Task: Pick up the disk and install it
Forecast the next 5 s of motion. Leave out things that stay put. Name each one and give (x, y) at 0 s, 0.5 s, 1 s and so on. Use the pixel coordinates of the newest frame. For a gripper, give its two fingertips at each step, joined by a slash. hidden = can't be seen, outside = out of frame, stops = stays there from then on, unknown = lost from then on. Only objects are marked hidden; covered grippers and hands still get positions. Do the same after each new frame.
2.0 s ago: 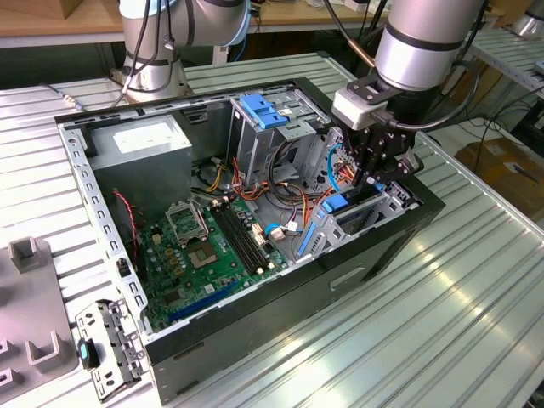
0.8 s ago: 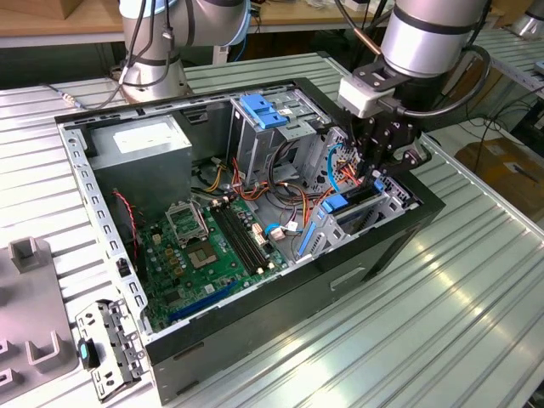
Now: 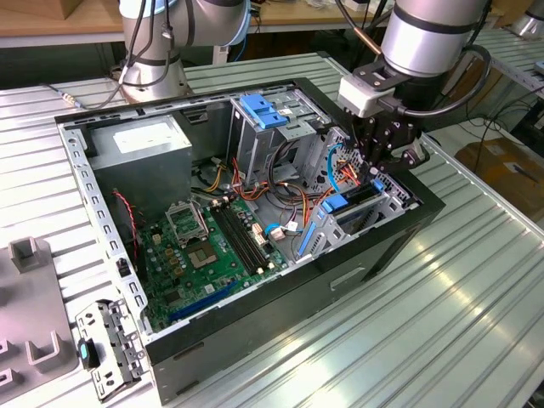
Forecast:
gripper: (368, 176)/(368, 177) (368, 176)/(368, 177) (368, 176)/(368, 177) (365, 177)/(366, 178) (361, 179)/(361, 179) (360, 179)/(361, 179) (362, 175)/(363, 176) (369, 163)/(369, 163) (369, 158)/(369, 159) (367, 155)/(367, 155) (360, 148)/(360, 148)

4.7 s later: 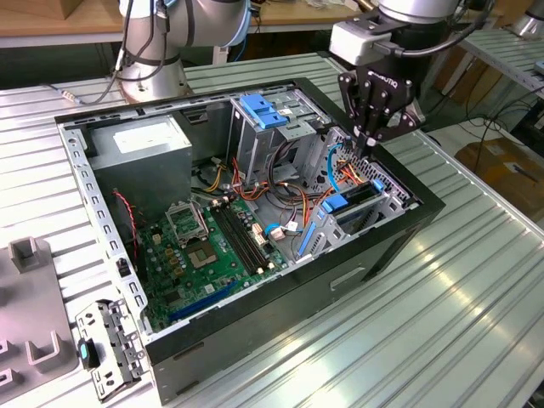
gripper: (365, 152)/(365, 152) (358, 145)/(358, 145) (350, 137)/(350, 138) (345, 133)/(345, 133) (345, 131)/(345, 131) (348, 132)/(348, 132) (346, 135)/(350, 137) (344, 138)/(348, 140) (346, 139)/(356, 144) (352, 143)/(363, 147) (352, 147)/(362, 151)

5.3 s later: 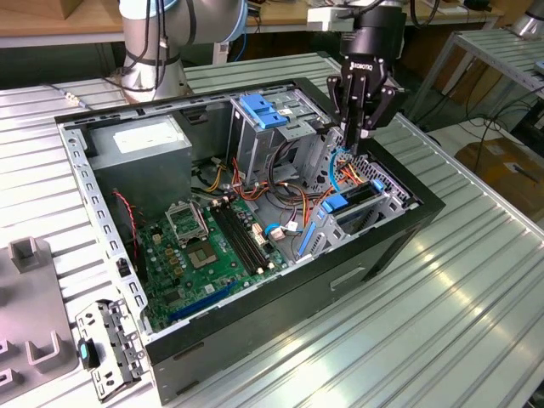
gripper: (352, 149)/(362, 153) (356, 151)/(360, 153) (357, 153)/(360, 154) (356, 158)/(359, 159) (352, 160)/(355, 161) (352, 160)/(355, 161) (352, 160)/(355, 161) (353, 160)/(356, 162) (355, 162)/(357, 163) (353, 166)/(356, 168) (354, 167)/(356, 169)

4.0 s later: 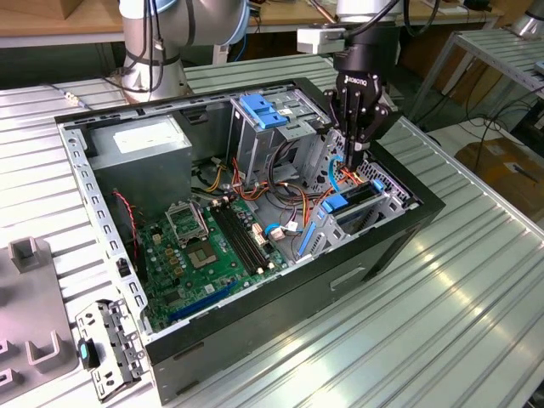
gripper: (355, 162)/(357, 163) (353, 166)/(356, 168) (354, 167)/(356, 169) (356, 167)/(358, 169) (353, 166)/(356, 168) (355, 169)/(357, 170) (359, 170)/(362, 172) (355, 170)/(358, 172) (354, 172)/(357, 174) stops

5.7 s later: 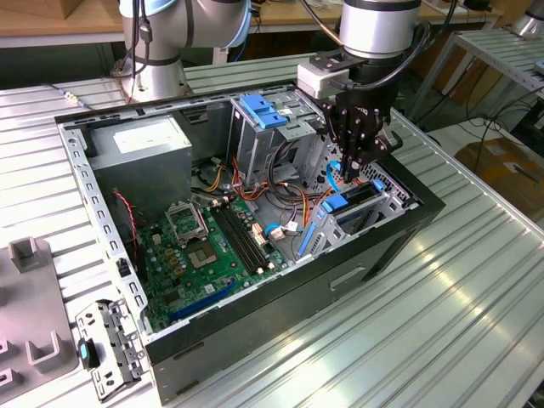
gripper: (351, 174)/(354, 176) (351, 174)/(354, 176) (353, 177)/(355, 180) (354, 180)/(357, 183) (356, 182)/(358, 184) (358, 183)/(361, 186) (360, 184)/(362, 186) (358, 191)/(361, 194) (359, 189)/(362, 192) (363, 184)/(365, 187) (363, 184)/(366, 186)

